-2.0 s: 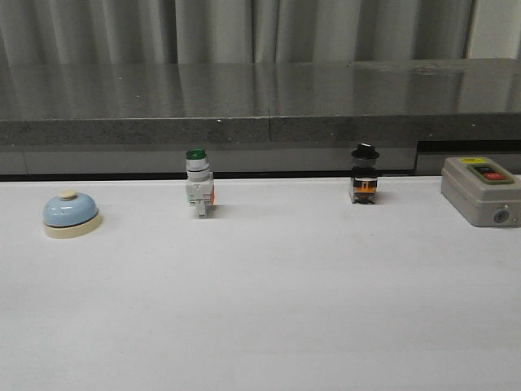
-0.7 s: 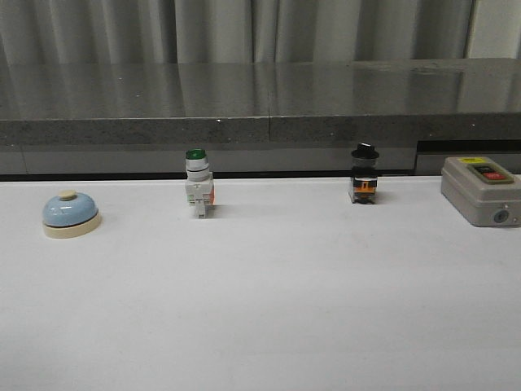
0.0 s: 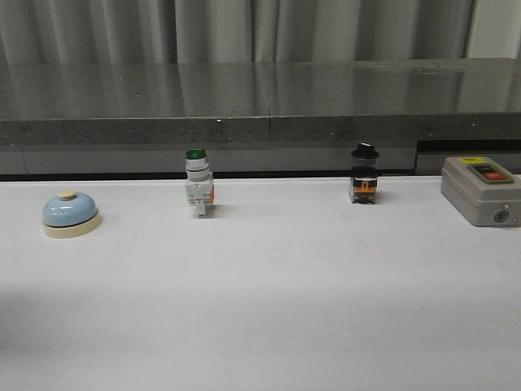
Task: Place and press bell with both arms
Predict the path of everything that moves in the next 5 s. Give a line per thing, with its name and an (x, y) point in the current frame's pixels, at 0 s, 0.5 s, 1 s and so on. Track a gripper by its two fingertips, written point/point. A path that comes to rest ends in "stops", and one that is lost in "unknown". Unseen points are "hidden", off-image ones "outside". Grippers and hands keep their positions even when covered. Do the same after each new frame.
blue bell with cream base: (72, 215) (72, 215) (72, 215) (77, 185) (83, 156) (147, 147) (271, 249) (281, 276) stops
robot's left gripper: outside outside/(30, 146) (39, 183)/(96, 184) (48, 222)/(93, 223) (46, 195)/(86, 197) (127, 149)/(168, 155) (253, 243)/(295, 262) (256, 266)/(305, 292) (241, 244)/(298, 272) (56, 150)/(118, 154) outside

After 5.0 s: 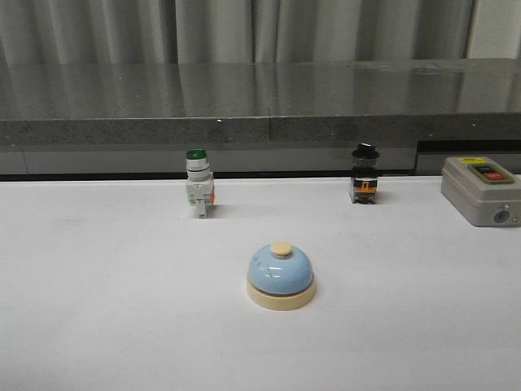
robot's right gripper: outside outside outside outside outside outside outside outside outside outside (430, 155)/(430, 155)

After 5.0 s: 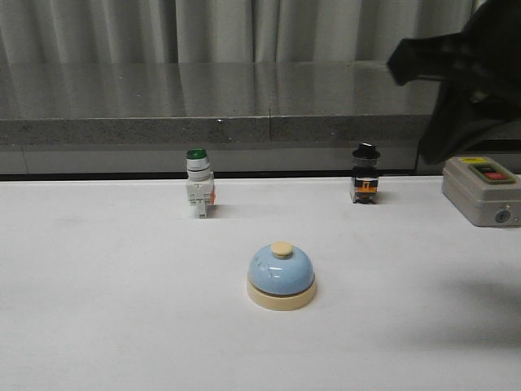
robot's right gripper: (430, 155)/(430, 155) (309, 213)/(309, 213) (282, 229)/(282, 229) (282, 249)/(282, 249) (334, 121)/(334, 121) outside outside stops

